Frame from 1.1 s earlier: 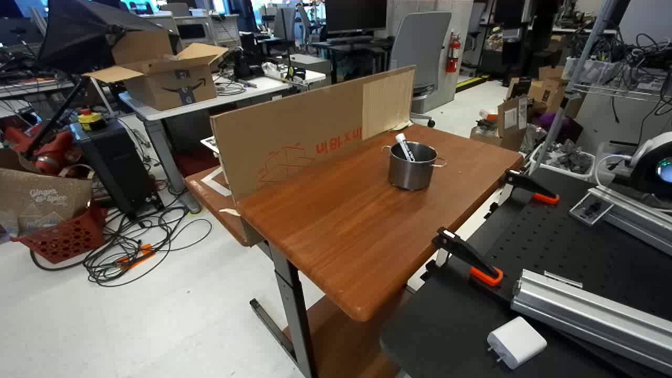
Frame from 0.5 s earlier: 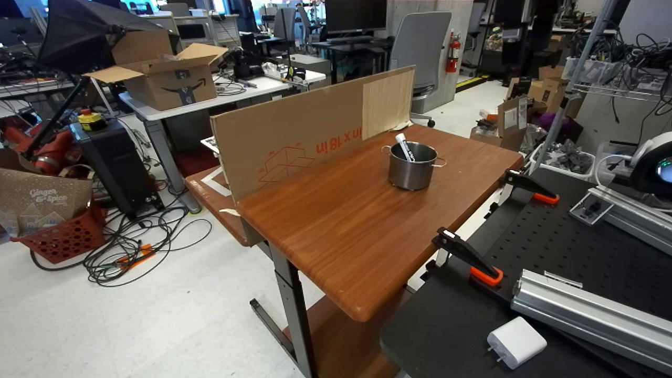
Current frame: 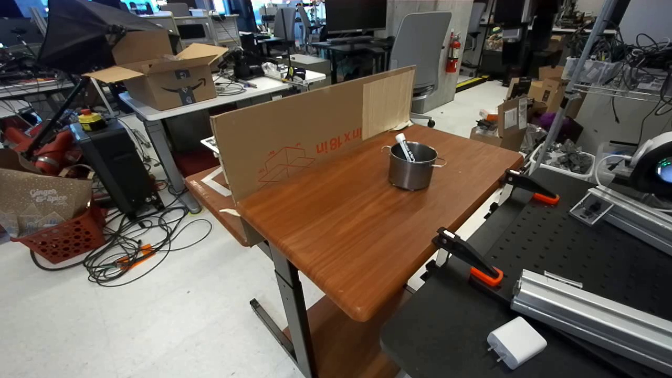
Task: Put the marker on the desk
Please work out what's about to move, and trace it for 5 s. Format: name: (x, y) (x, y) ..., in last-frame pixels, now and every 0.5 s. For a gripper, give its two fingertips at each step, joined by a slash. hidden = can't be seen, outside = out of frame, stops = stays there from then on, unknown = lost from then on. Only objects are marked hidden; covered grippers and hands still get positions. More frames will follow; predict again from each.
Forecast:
white marker with black cap: (410, 158) (410, 158) (410, 158) (410, 158) (410, 158) (410, 158) (410, 158) (410, 158) (409, 158) (409, 154) (414, 140)
gripper: (540, 46)/(515, 61) (517, 54)/(490, 69) (462, 70)/(432, 83) (429, 96)/(397, 107) (424, 115)/(393, 125) (420, 119)/(389, 126) (420, 131)/(389, 139) (415, 138)/(390, 145) (403, 143)/(395, 145) (401, 143)/(394, 145) (408, 121)/(401, 123)

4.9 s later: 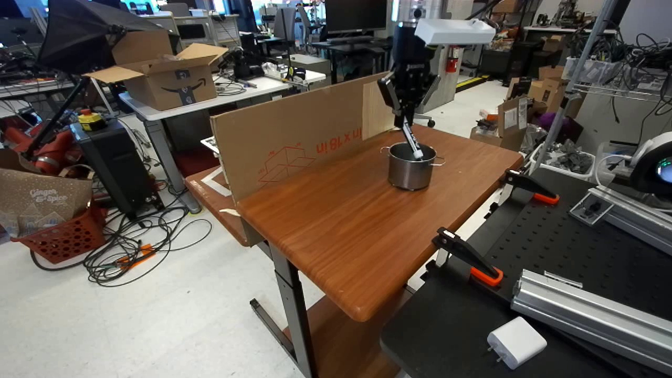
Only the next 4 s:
white marker with black cap: (414, 144) (412, 115) (381, 117) (368, 153) (359, 178) (353, 188) (349, 193) (352, 191) (356, 189)
gripper: (407, 126)/(400, 127) (406, 91)/(398, 92) (371, 92)/(363, 93) (358, 130)/(350, 133) (348, 161)/(340, 165) (340, 173)/(333, 177) (336, 183)/(329, 187) (338, 179)/(321, 190) (343, 170)/(312, 190)

